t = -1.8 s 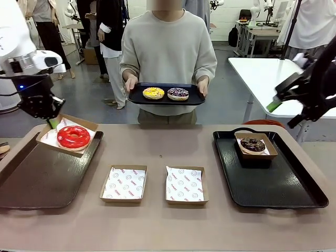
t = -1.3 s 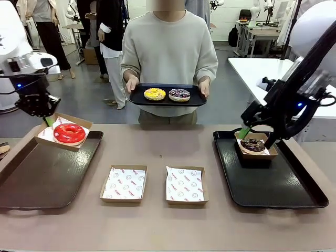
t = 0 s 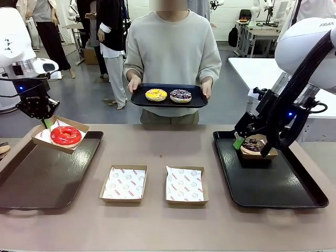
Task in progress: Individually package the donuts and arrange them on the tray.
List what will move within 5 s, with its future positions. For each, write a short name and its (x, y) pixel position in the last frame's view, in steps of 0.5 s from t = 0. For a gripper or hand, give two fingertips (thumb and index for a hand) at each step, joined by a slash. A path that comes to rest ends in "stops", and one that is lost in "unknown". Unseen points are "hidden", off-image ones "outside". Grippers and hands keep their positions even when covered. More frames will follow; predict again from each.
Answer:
red glazed donut: (66, 137) (62, 140) (59, 143) (62, 146) (63, 146) (64, 145) (66, 144) (68, 144) (70, 143) stops
paper-lined cardboard box: (60, 134) (57, 138) (55, 142) (57, 144) (59, 144) (60, 143) (62, 143) (63, 143) (66, 142) (67, 143) (66, 145)
robot's left gripper: (47, 128)/(47, 128) (43, 131)/(43, 131) (41, 135)/(41, 135) (44, 140)/(44, 140) (45, 140)/(45, 140) (46, 138)/(45, 138) (48, 139)/(47, 139) (49, 138)/(49, 138) (52, 138)/(51, 138) (57, 138)/(49, 138) (59, 137)/(47, 138)
robot's right gripper: (262, 156)/(237, 148) (250, 160)/(223, 156) (234, 165)/(207, 162) (222, 167)/(196, 163) (223, 168)/(197, 164) (223, 175)/(197, 170) (220, 187)/(194, 183) (220, 188)/(193, 184) (215, 189)/(198, 187) (211, 190)/(201, 189) (206, 190)/(206, 189)

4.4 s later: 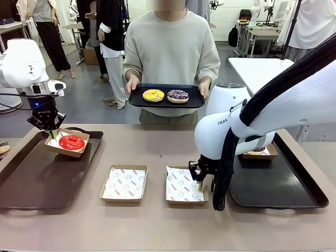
paper-lined cardboard box: (186, 185) (188, 185) (188, 185) (187, 180) (191, 148) (189, 132) (185, 125) (182, 121) stops
chocolate donut with colorful sprinkles and white drizzle: (178, 97) (177, 96) (177, 96) (177, 96) (176, 94) (174, 95) (174, 94) (173, 84) (176, 100) (178, 117) (178, 121)
hand on the left: (133, 89)/(129, 93) (133, 89)/(129, 93) (132, 88)/(129, 93) (128, 84)/(128, 96) (148, 79)/(154, 78) (169, 88)/(178, 85) (178, 94)/(186, 95) (179, 83)/(188, 84) (180, 98)/(187, 102) (182, 113)/(190, 116) (163, 103)/(171, 104)
robot's left gripper: (56, 138)/(49, 138) (61, 136)/(44, 137) (63, 134)/(41, 136) (64, 130)/(41, 134) (48, 128)/(30, 139) (3, 123)/outside outside stops
robot's right gripper: (213, 190)/(200, 188) (206, 190)/(206, 189) (206, 189)/(206, 189) (207, 181)/(206, 181) (211, 146)/(211, 146) (208, 132)/(208, 132) (203, 126)/(202, 126) (200, 123)/(199, 123) stops

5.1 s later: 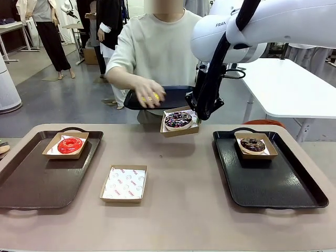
paper-lined cardboard box: (180, 121) (180, 121) (180, 121) (188, 119) (223, 127) (251, 145) (254, 158) (253, 165) stops
chocolate donut with colorful sprinkles and white drizzle: (178, 121) (178, 121) (178, 121) (185, 119) (219, 128) (245, 147) (249, 160) (248, 167) stops
yellow sprinkled donut: (150, 98) (145, 99) (141, 99) (142, 98) (146, 97) (150, 96) (152, 95) stops
small black serving tray: (162, 98) (158, 99) (155, 99) (155, 99) (159, 98) (163, 97) (165, 96) stops
hand on the left: (156, 98)/(164, 99) (129, 96)/(126, 101) (121, 96)/(116, 101) (121, 96)/(117, 100) (125, 94)/(121, 98) (129, 93)/(125, 96) (131, 92)/(127, 95) stops
hand on the right: outside (192, 93)/(195, 99) (190, 94)/(194, 100) (191, 94)/(195, 100) (196, 95)/(199, 99) (199, 95)/(203, 100) (201, 95)/(205, 100) stops
robot's left gripper: outside outside outside outside/(0, 143) (25, 115)/(16, 131) (70, 133)/(51, 140) (97, 157)/(75, 159) (106, 171)/(83, 171) (115, 180)/(91, 177) (118, 178)/(94, 176) (118, 179)/(94, 177)
robot's right gripper: (199, 122)/(199, 122) (199, 122)/(199, 122) (199, 122)/(199, 122) (200, 120)/(200, 120) (244, 122)/(244, 122) (273, 145)/(273, 145) (274, 164)/(274, 164) (272, 169)/(272, 169) stops

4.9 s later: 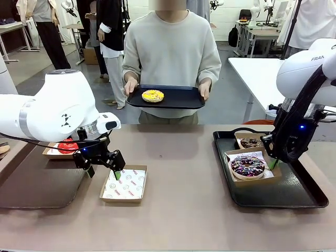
paper-lined cardboard box: (253, 166) (254, 167) (258, 170) (259, 173) (258, 177) (257, 181) stops
paper-lined cardboard box: (124, 184) (124, 184) (124, 184) (124, 184) (124, 184) (124, 184) (125, 184) (125, 183) (124, 169) (123, 145) (139, 123)
chocolate donut with colorful sprinkles and white drizzle: (247, 168) (248, 168) (253, 172) (255, 175) (254, 179) (252, 183) stops
robot's left gripper: (118, 179)/(94, 177) (119, 178)/(94, 177) (121, 180)/(95, 179) (123, 181)/(97, 180) (121, 180)/(96, 181) (116, 180)/(106, 180) (113, 179)/(109, 179) (111, 178)/(111, 178) (110, 175)/(109, 175) (109, 137)/(109, 137) (124, 116)/(124, 116)
robot's right gripper: (272, 168)/(272, 168) (273, 168)/(272, 168) (279, 171)/(278, 171) (277, 175)/(276, 175) (275, 181)/(274, 181) (283, 182)/(266, 179) (284, 183)/(264, 179) (287, 182)/(261, 176) (287, 176)/(263, 168) outside outside

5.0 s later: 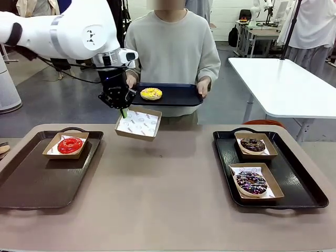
paper-lined cardboard box: (139, 123) (144, 117) (144, 117) (144, 117) (144, 118) (144, 118) (144, 118) (144, 119) (144, 119) (144, 119) (112, 119)
yellow sprinkled donut: (151, 94) (151, 92) (151, 93) (150, 96) (151, 97) (155, 92) (150, 113) (145, 119) (144, 120) (144, 120) (116, 120)
small black serving tray: (164, 94) (164, 93) (164, 93) (164, 96) (165, 98) (166, 96) (167, 97) (166, 97) (165, 98) (161, 100) (161, 99)
hand on the left: (130, 87)/(128, 91) (131, 83)/(128, 88) (148, 80)/(159, 75) (149, 89)/(161, 86) (152, 94)/(163, 93) (156, 89)/(168, 88) (150, 109)/(164, 111) (145, 115)/(157, 118) (138, 92)/(137, 98) (128, 94)/(124, 98) (126, 94)/(121, 98)
robot's left gripper: (124, 116)/(124, 116) (130, 111)/(129, 111) (130, 111)/(130, 111) (130, 111)/(130, 111) (130, 111)/(130, 111) (130, 111)/(130, 111) (130, 111)/(130, 111) (130, 111)/(130, 111) (130, 111)/(130, 111) (130, 111)/(130, 111) (100, 110)/(99, 110)

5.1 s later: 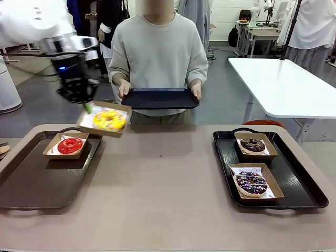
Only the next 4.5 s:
paper-lined cardboard box: (104, 119) (60, 148) (48, 156) (48, 156) (47, 158) (45, 167) (43, 177) (45, 181) stops
yellow sprinkled donut: (109, 120) (67, 150) (55, 160) (55, 160) (54, 162) (51, 171) (49, 181) (51, 184) stops
small black serving tray: (161, 99) (174, 97) (206, 88) (228, 79) (244, 77) (261, 80) (278, 86) (286, 93) (289, 96) (289, 96)
hand on the left: (125, 94)/(121, 98) (137, 94)/(136, 100) (175, 89)/(175, 95) (210, 83)/(210, 88) (240, 84)/(240, 88) (265, 89)/(262, 93) (287, 96)/(281, 99) (295, 101)/(293, 105) (297, 103)/(297, 108) (296, 102)/(296, 108)
hand on the right: (195, 96)/(199, 100) (205, 90)/(209, 93) (224, 77)/(229, 78) (233, 66)/(238, 66) (236, 67)/(241, 67) (246, 71)/(251, 70) (259, 77)/(264, 75) (269, 83)/(272, 81) (271, 85)/(275, 84) (271, 85)/(275, 83)
robot's left gripper: (88, 113)/(87, 113) (45, 141)/(45, 141) (35, 150)/(34, 150) (35, 150)/(34, 150) (35, 150)/(34, 150) (32, 164)/(31, 164) (28, 171)/(28, 171) (38, 172)/(22, 175) (38, 168)/(25, 170) (35, 162)/(16, 164)

